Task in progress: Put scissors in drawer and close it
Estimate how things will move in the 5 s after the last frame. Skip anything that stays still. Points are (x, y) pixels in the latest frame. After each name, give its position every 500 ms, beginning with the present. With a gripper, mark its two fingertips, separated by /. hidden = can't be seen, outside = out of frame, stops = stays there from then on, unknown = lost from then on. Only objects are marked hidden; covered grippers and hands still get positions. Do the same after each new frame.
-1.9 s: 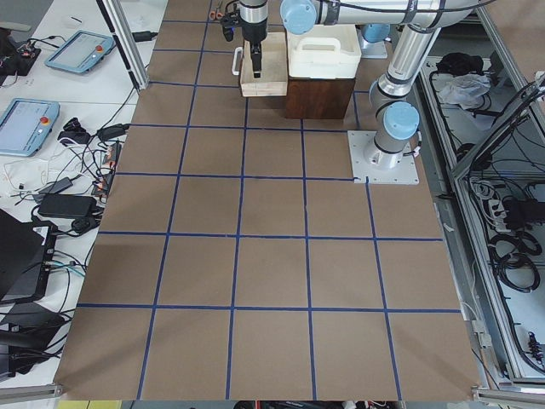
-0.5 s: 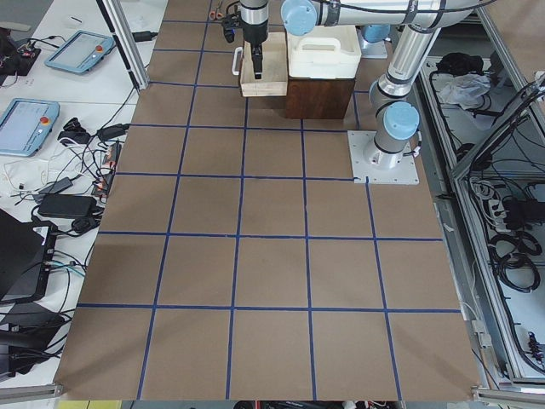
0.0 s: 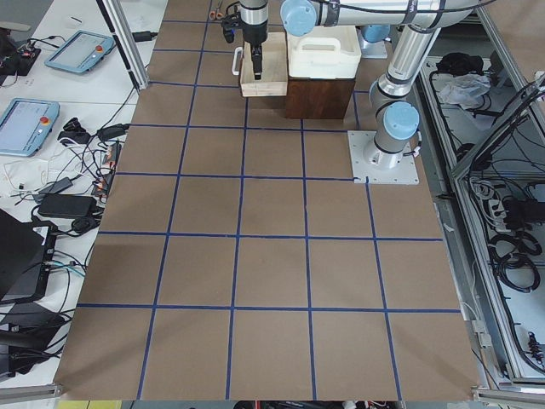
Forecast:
robot's right gripper: outside outside outside outside outside (217, 3)/outside (221, 6)/(208, 3) (222, 6)/(209, 4) (221, 7)/(211, 5) (219, 6)/(214, 5) outside

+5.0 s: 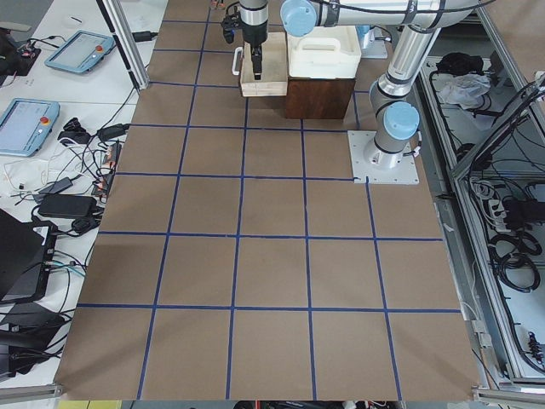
orange-handled scissors: (218, 3) hidden hidden hidden (261, 42) (261, 52) (261, 62) (261, 69) stops
robot's left gripper: (258, 80)/(256, 62) (258, 81)/(256, 63) (258, 81)/(256, 63) (257, 81)/(256, 63) (258, 81)/(256, 63) (258, 81)/(256, 63) (258, 81)/(256, 63) (258, 81)/(256, 63) (256, 84)/(254, 66) (250, 85)/(247, 67) (231, 81)/(230, 63)
robot's right gripper: outside outside outside (251, 17)/(244, 16) (264, 39)/(256, 39) (264, 53)/(256, 53) (264, 56)/(256, 56) (268, 52)/(248, 52) (258, 31)/(237, 25) outside outside

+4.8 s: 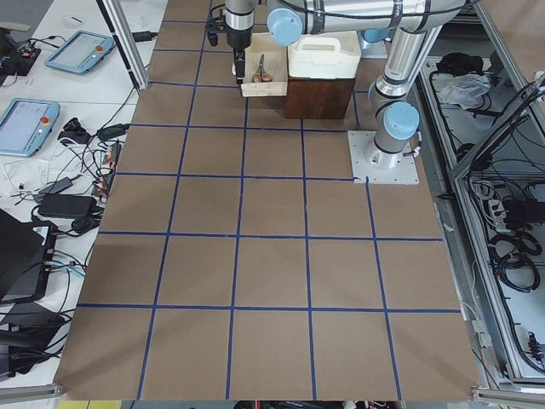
orange-handled scissors: (261, 71) (261, 71) (261, 71) (261, 71) (261, 71) (262, 71) (262, 71) (264, 71) (268, 71) (272, 71) (275, 70)
wooden drawer with white handle: (263, 65) (263, 65) (263, 65) (263, 65) (263, 65) (263, 65) (265, 65) (266, 65) (271, 65) (275, 65) (279, 64)
robot's left gripper: (239, 85)/(238, 67) (224, 79)/(223, 61) (220, 81)/(219, 65) (220, 88)/(220, 73) (224, 91)/(223, 76) (230, 92)/(228, 77) (235, 91)/(232, 77) (237, 87)/(233, 74) (240, 85)/(237, 72) (245, 84)/(242, 70) (250, 83)/(246, 70)

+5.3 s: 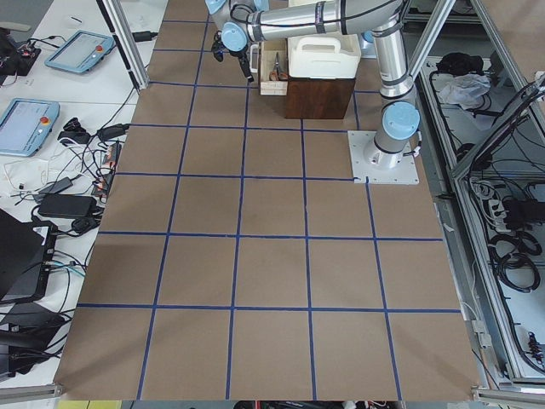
wooden drawer with white handle: (282, 64) (288, 64) (293, 64) (296, 64) (300, 64) (303, 64) stops
robot's left gripper: (252, 81)/(248, 68) (257, 81)/(253, 68) (264, 81)/(260, 69) (269, 82)/(264, 71) (274, 83)/(269, 72) (278, 81)/(273, 71) (283, 80)/(277, 71) (284, 80)/(278, 71) (285, 79)/(279, 70) (280, 79)/(274, 70) (261, 75)/(255, 62)

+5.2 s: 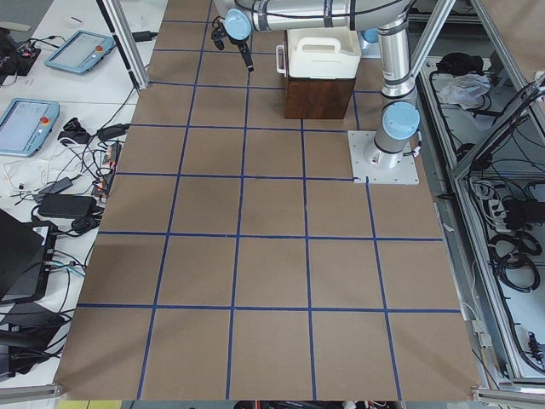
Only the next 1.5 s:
robot's left gripper: (251, 71)/(246, 57) (227, 71)/(228, 54) (217, 70)/(220, 51) (232, 74)/(234, 57)

